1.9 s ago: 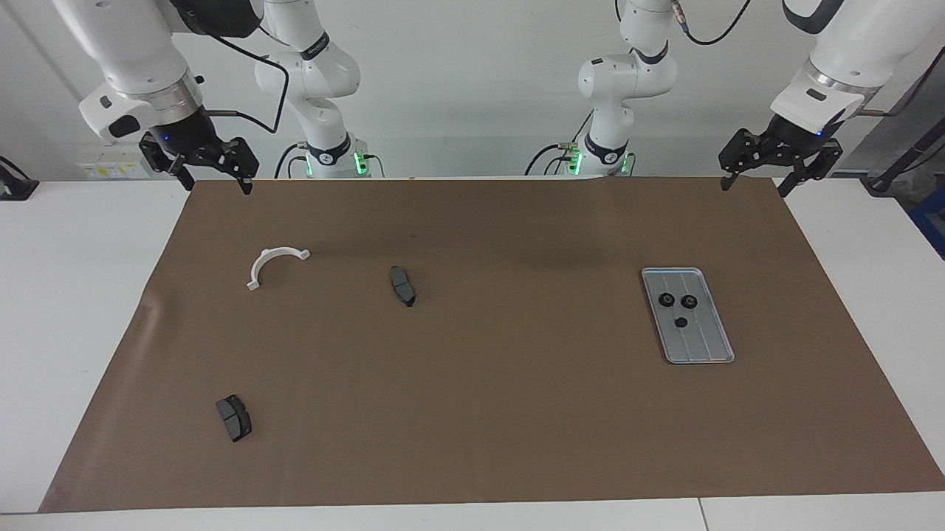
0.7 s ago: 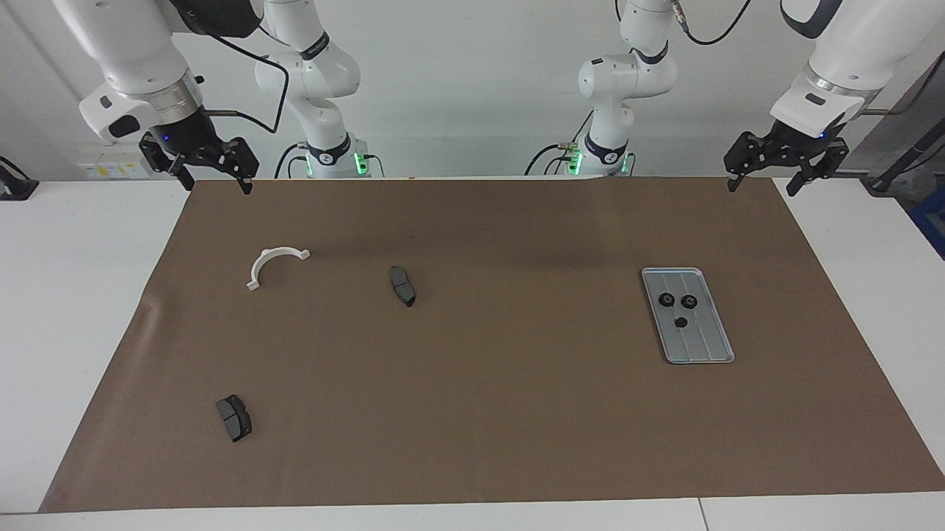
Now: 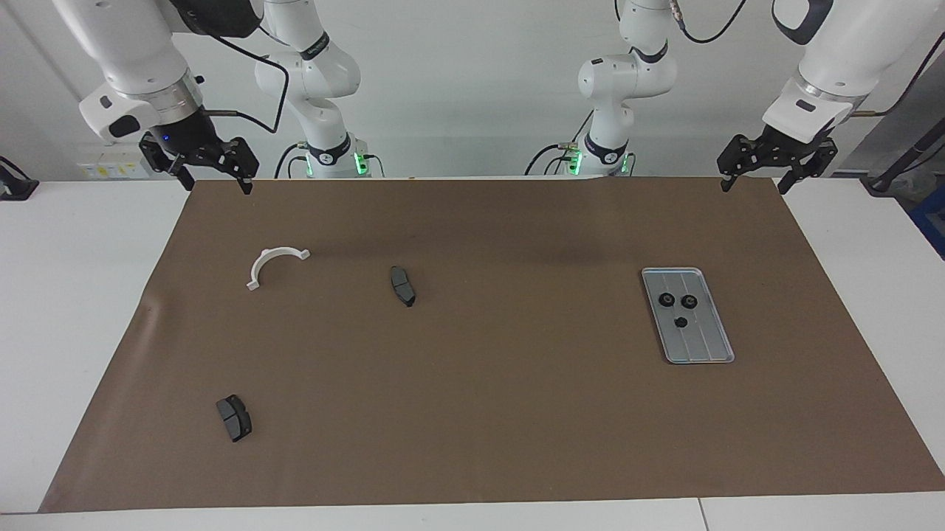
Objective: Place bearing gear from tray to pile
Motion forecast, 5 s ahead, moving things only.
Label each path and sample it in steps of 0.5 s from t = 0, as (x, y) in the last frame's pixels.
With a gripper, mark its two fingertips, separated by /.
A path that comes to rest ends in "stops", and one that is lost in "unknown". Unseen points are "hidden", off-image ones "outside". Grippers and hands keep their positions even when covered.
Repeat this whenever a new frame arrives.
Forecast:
robot's left gripper: (730, 186)/(784, 187) (704, 215)/(752, 215) (687, 253)/(729, 254) (679, 283)/(714, 283) (674, 300)/(705, 300) (670, 307)/(698, 306) (664, 309)/(690, 308) (662, 308)/(685, 307) (661, 308)/(682, 307) (664, 308)/(678, 307) (670, 306)/(684, 305)

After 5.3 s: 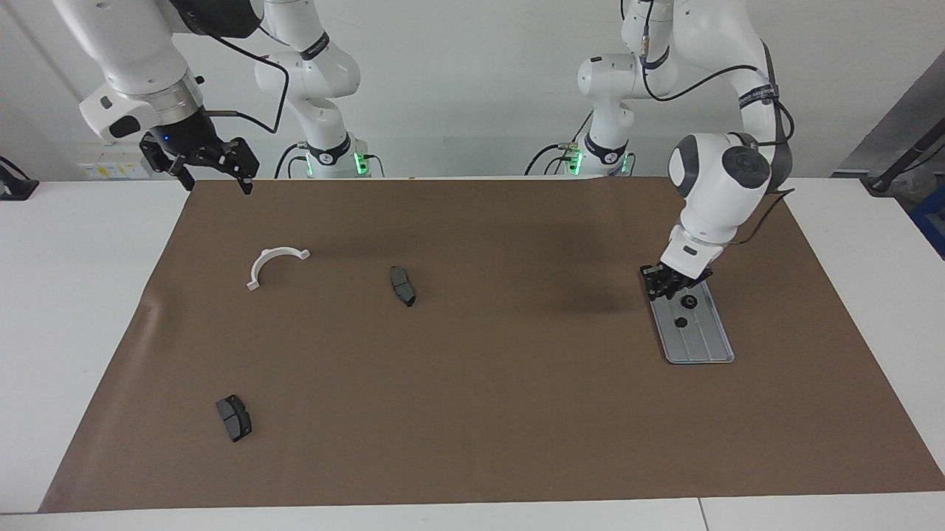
large black bearing gear: (657, 294) (554, 277) (498, 277) (480, 302) (473, 308) stops
robot's left gripper: (656, 299)/(670, 297) (554, 281)/(567, 278) (498, 282)/(512, 278) (473, 309)/(487, 304) (464, 311)/(500, 299) (557, 312)/(595, 300) (656, 318)/(694, 315) (677, 322)/(709, 321) (675, 323)/(700, 322) (676, 322)/(695, 321) (675, 323)/(690, 322)
robot's right gripper: (191, 186)/(245, 190) (191, 186)/(245, 190) (191, 186)/(244, 190) (191, 186)/(245, 190) (191, 187)/(245, 191) (225, 221)/(277, 221) (345, 275)/(392, 276) (434, 293)/(476, 293) (451, 306)/(491, 305) stops

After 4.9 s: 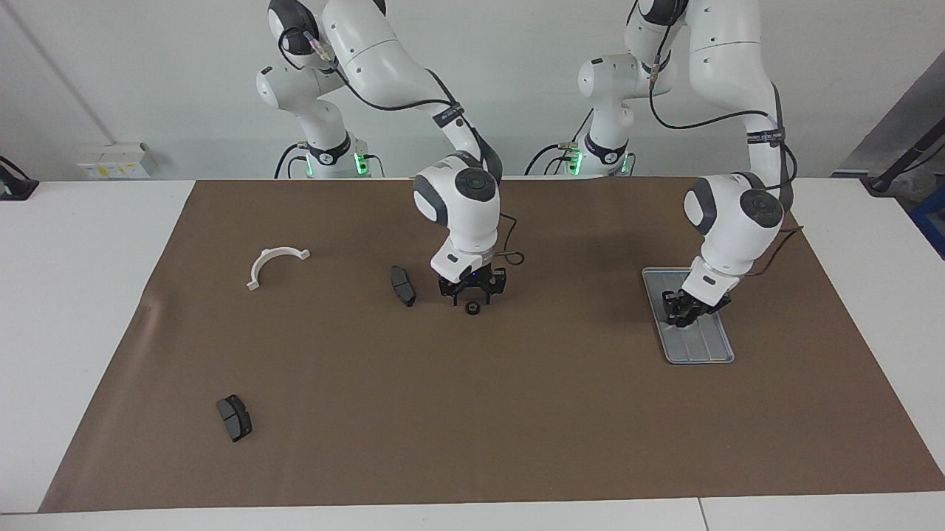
large black bearing gear: (472, 308) (472, 308) (472, 308) (472, 308) (423, 310) (306, 349) (291, 365) (289, 372) stops
small black bearing gear: (681, 322) (681, 322) (672, 322) (651, 323) (582, 316) (510, 298) (500, 304) stops
robot's left gripper: (675, 323)/(692, 322) (677, 323)/(687, 322) (678, 324)/(688, 323) (649, 324)/(659, 322) (581, 318)/(590, 315) (508, 300)/(517, 298) (477, 299)/(508, 293) (536, 306)/(572, 299) (626, 310)/(665, 308) (683, 309)/(718, 307) (680, 306)/(712, 305)
robot's right gripper: (456, 304)/(486, 303) (459, 307)/(488, 306) (461, 309)/(485, 307) (466, 310)/(480, 310) (416, 311)/(432, 312) (298, 348)/(315, 349) (276, 366)/(293, 367) (274, 369)/(297, 371) (278, 343)/(324, 344) (382, 303)/(427, 303) (462, 287)/(503, 287)

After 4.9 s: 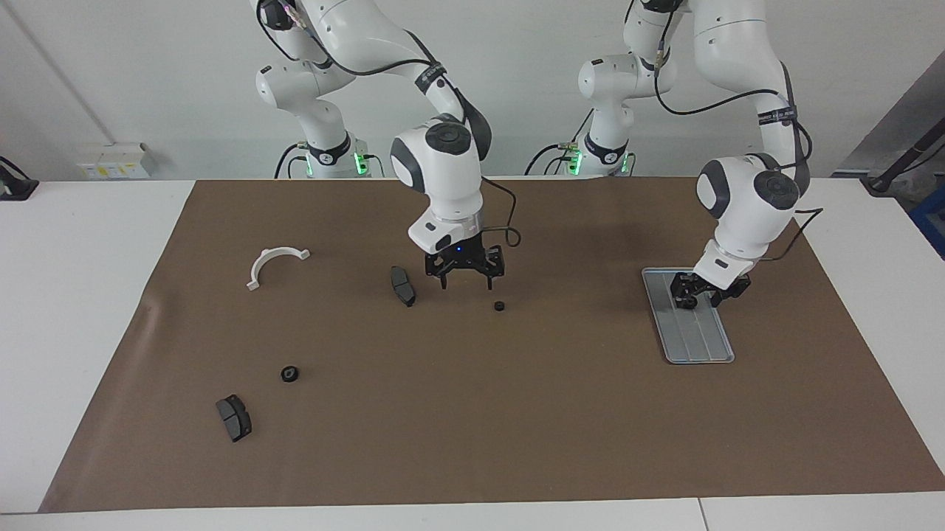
small black bearing gear: (499, 305) (499, 305) (499, 305) (499, 305) (499, 305) (493, 306) (441, 313) (313, 316) (294, 316) (297, 320) (305, 326)
large black bearing gear: (688, 301) (688, 301) (688, 301) (688, 301) (685, 302) (655, 308) (590, 303) (518, 286) (485, 287) (471, 314) (471, 327)
robot's left gripper: (683, 306)/(716, 305) (682, 304)/(710, 303) (683, 305)/(706, 303) (685, 305)/(701, 304) (684, 308)/(698, 306) (650, 314)/(665, 312) (587, 311)/(601, 307) (515, 291)/(528, 287) (477, 296)/(492, 292) (466, 321)/(481, 317) (441, 311)/(470, 305)
robot's right gripper: (447, 288)/(489, 288) (475, 300)/(514, 301) (483, 309)/(512, 309) (485, 311)/(509, 311) (487, 311)/(507, 311) (492, 312)/(502, 312) (433, 317)/(444, 318) (304, 320)/(316, 320) (289, 320)/(300, 319) (290, 325)/(301, 324) (300, 329)/(310, 328)

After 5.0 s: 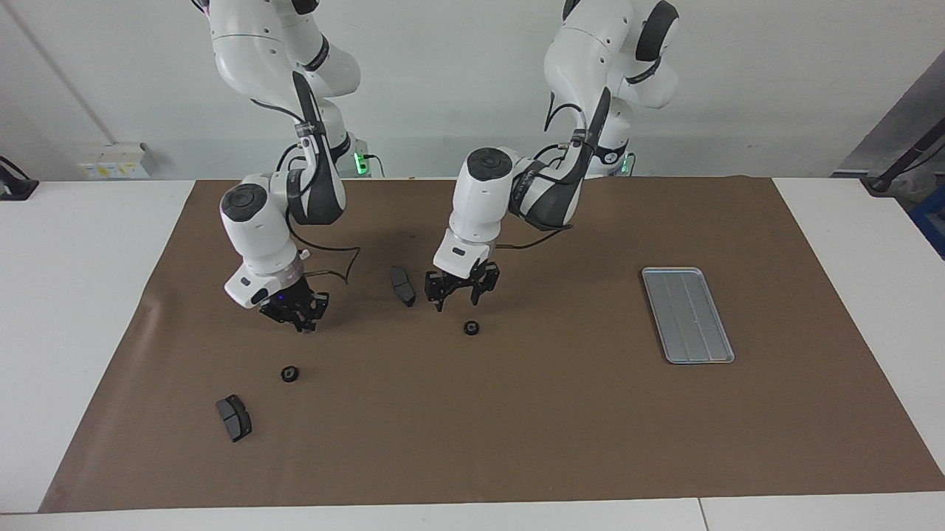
large black bearing gear: (471, 327) (471, 327) (471, 327) (471, 327) (471, 327) (471, 327) (471, 327) (471, 327) (463, 327) (451, 327) (373, 323)
robot's left gripper: (440, 310)/(470, 305) (498, 314)/(535, 303) (619, 289)/(662, 282) (711, 259)/(758, 254) (723, 225)/(771, 221) (712, 206)/(760, 202) (706, 206)/(754, 202) (714, 205)/(761, 201) (717, 205)/(765, 201) (729, 221)/(780, 216) (726, 222)/(778, 217)
robot's right gripper: (300, 329)/(311, 328) (308, 340)/(318, 340) (299, 334)/(338, 331) (373, 309)/(416, 307) (446, 324)/(487, 324) (453, 329)/(493, 329) (451, 328)/(488, 329) (456, 328)/(487, 328) (465, 329)/(480, 329) (460, 329)/(475, 330) (360, 321)/(377, 322)

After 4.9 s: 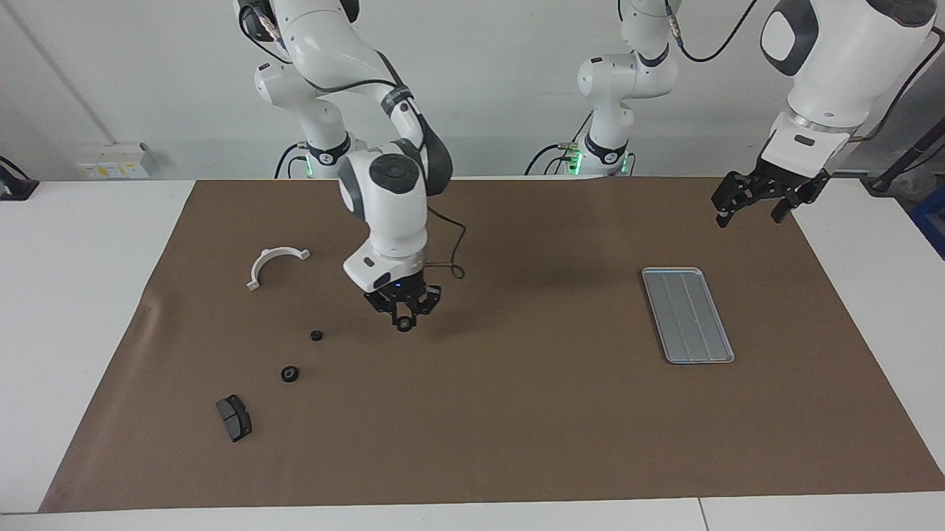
large black bearing gear: (403, 323) (290, 323) (266, 319) stops
robot's right gripper: (395, 323)/(411, 324) (279, 322)/(297, 322) (252, 319)/(268, 318) (259, 321)/(274, 320) (247, 323)/(286, 321) (229, 308)/(276, 312) (203, 249)/(253, 256) (172, 193)/(226, 198) (180, 192)/(234, 196) (181, 191)/(235, 194) (191, 189)/(246, 191)

